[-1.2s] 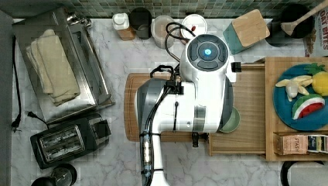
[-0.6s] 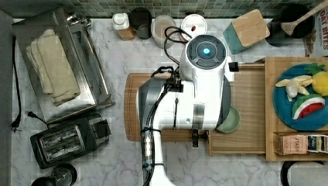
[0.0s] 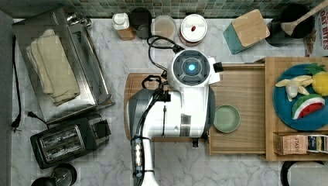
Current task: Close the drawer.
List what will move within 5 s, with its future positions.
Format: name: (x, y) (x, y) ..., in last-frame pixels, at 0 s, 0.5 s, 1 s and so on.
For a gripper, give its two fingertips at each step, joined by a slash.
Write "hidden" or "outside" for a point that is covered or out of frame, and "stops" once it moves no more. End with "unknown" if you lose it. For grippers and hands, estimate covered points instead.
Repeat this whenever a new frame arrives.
wooden drawer with black handle: (235, 109) (235, 109) (235, 109) (235, 109) (235, 109) (235, 109) (235, 109) (244, 109) (265, 109) (285, 109) (289, 109)
small green bowl: (226, 119) (226, 119) (226, 119) (226, 119) (226, 119) (226, 119) (226, 119) (236, 119) (245, 119) hidden hidden
gripper: (182, 86)/(177, 84) (174, 88)/(169, 88) (171, 85)/(167, 85) (166, 92)/(162, 92) (166, 93)/(162, 93) (173, 98)/(170, 97) (182, 102)/(178, 102) (199, 103)/(195, 104) (219, 103)/(215, 103) (244, 104)/(240, 104) (246, 104)/(241, 104)

